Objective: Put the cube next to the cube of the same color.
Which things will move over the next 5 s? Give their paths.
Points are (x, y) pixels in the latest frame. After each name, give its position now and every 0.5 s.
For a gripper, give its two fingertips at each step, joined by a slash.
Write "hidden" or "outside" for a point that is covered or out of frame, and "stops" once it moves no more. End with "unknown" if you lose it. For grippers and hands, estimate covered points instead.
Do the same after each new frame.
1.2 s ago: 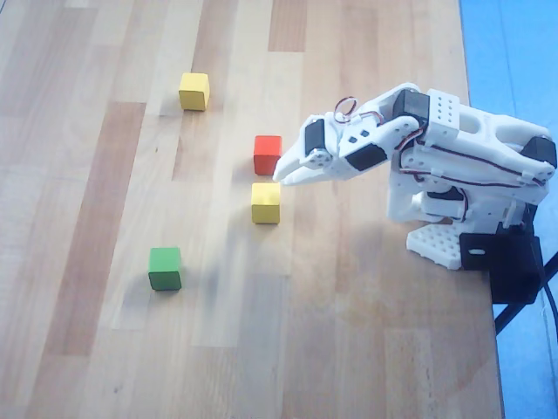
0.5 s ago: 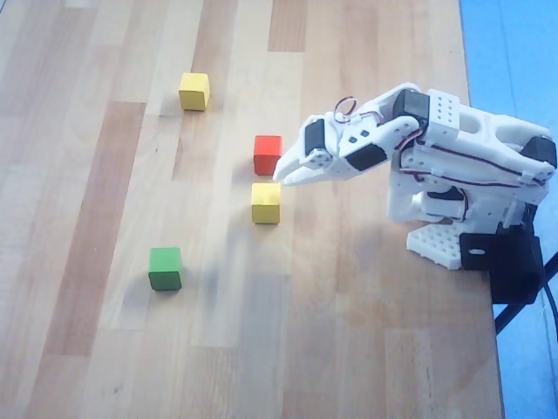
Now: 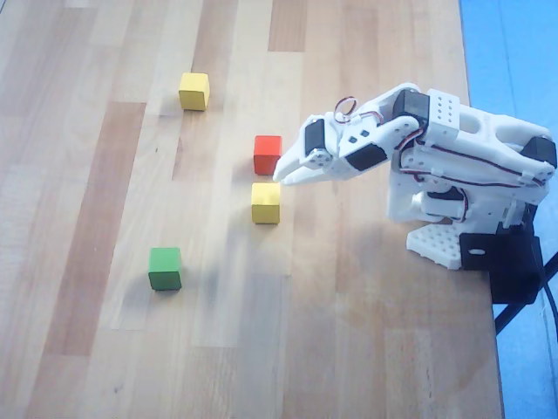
yellow cube: (266, 203) (266, 203) (266, 203) (266, 203) (266, 203) (266, 203) (266, 203) (270, 203) (258, 165) (219, 86) (193, 65)
robot gripper: (275, 179)/(282, 183) (275, 179)/(282, 183) (275, 179)/(282, 183) (272, 169)/(279, 175) (273, 156)/(281, 160) (266, 170)/(288, 171) (246, 190)/(294, 191) (248, 198)/(292, 197) (238, 162)/(276, 164) (199, 80)/(237, 88) (174, 59)/(210, 66)

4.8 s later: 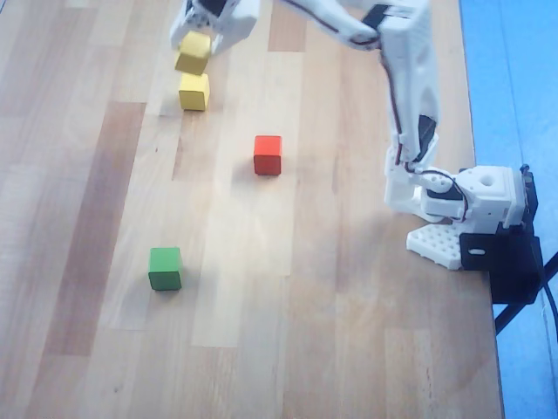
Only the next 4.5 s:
yellow cube: (193, 53) (193, 82) (191, 105) (190, 112) stops
robot gripper: (174, 46)/(211, 54) (173, 78)/(210, 83) (172, 99)/(208, 104) (171, 107)/(208, 110) (164, 101)/(208, 106) (156, 54)/(205, 68) (187, 61)/(210, 73) (228, 114)/(235, 120) (259, 168)/(267, 173) (272, 190)/(280, 194)

